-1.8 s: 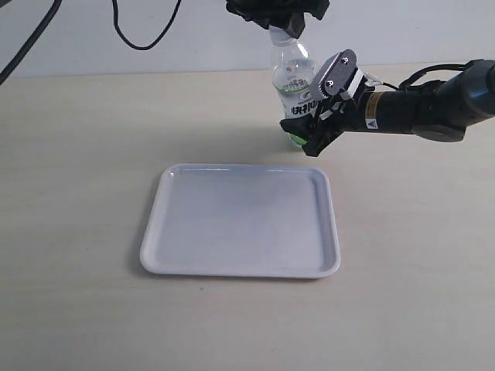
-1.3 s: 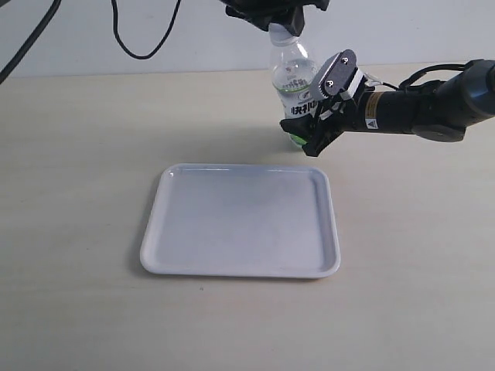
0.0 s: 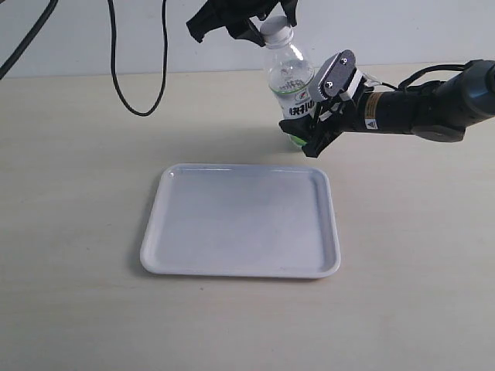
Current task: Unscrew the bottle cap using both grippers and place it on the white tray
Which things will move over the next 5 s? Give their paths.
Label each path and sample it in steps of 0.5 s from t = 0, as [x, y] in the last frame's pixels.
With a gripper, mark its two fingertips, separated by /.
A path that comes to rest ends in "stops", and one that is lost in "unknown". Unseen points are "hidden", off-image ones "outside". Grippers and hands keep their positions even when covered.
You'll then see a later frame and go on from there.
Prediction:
white bottle cap: [276, 29] [282, 26] [284, 26] [284, 26] [284, 26] [283, 26] [282, 27] [269, 32] [262, 35] [268, 36] [276, 22]
clear plastic bottle with lime label: [294, 91] [295, 90] [295, 90] [295, 90] [295, 90] [295, 90] [294, 90] [288, 93] [283, 95] [287, 95] [291, 89]
robot's left gripper: [263, 43]/[293, 25] [249, 47]/[312, 25] [257, 8]/[316, 12] [256, 10]/[311, 23] [257, 20]/[308, 34] [264, 17]/[302, 27] [271, 24]/[301, 29] [252, 37]/[285, 35] [245, 46]/[278, 31] [258, 53]/[289, 32] [261, 24]/[297, 14]
robot's right gripper: [282, 124]/[301, 97] [281, 124]/[301, 97] [281, 124]/[301, 99] [280, 125]/[300, 99] [280, 125]/[300, 99] [280, 125]/[300, 99] [280, 125]/[300, 100] [278, 127]/[297, 100] [274, 130]/[291, 101] [275, 127]/[294, 100] [275, 126]/[296, 100]

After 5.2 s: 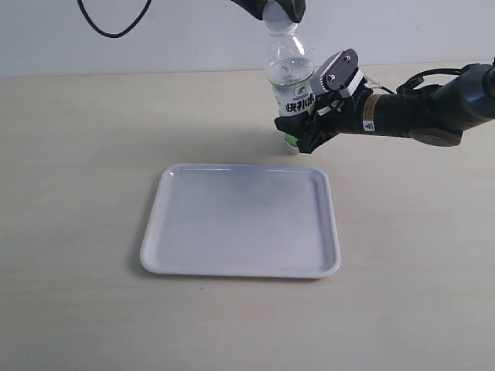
white bottle cap: [278, 13] [231, 106] [222, 163] [215, 209] stops
clear plastic bottle with lime label: [292, 85] [295, 80] [297, 79] [298, 77] [298, 77] [301, 80] stops
robot's left gripper: [265, 14]/[301, 19] [226, 89]/[254, 108] [214, 168]/[235, 188] [206, 194]/[227, 213] [197, 183]/[239, 224] [203, 161]/[247, 201] [192, 145]/[241, 187] [153, 105]/[216, 156] [54, 82]/[138, 144] outside/[2, 147] [3, 177]/[5, 179]
robot's right gripper: [276, 122]/[297, 98] [277, 118]/[300, 96] [278, 115]/[301, 94] [277, 114]/[301, 95] [278, 114]/[302, 94] [270, 115]/[303, 90] [287, 119]/[322, 96] [316, 121]/[358, 107] [353, 107]/[394, 96] [375, 110]/[375, 110] [375, 110]/[375, 110]

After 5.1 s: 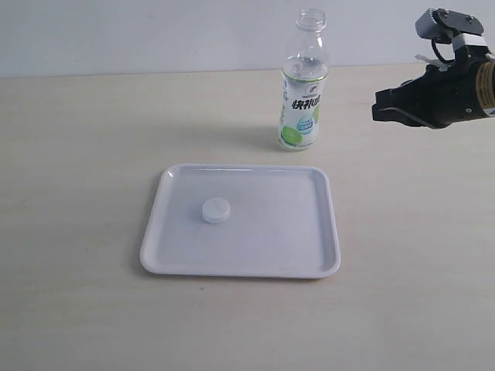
robot's left gripper: [8, 186]/[10, 188] outside outside outside outside stops
robot's right gripper: [375, 110]/[375, 110] [375, 109]/[375, 109] [375, 109]/[375, 109] [375, 109]/[375, 109] [375, 109]/[375, 109] [387, 93]/[388, 93] outside outside outside outside outside

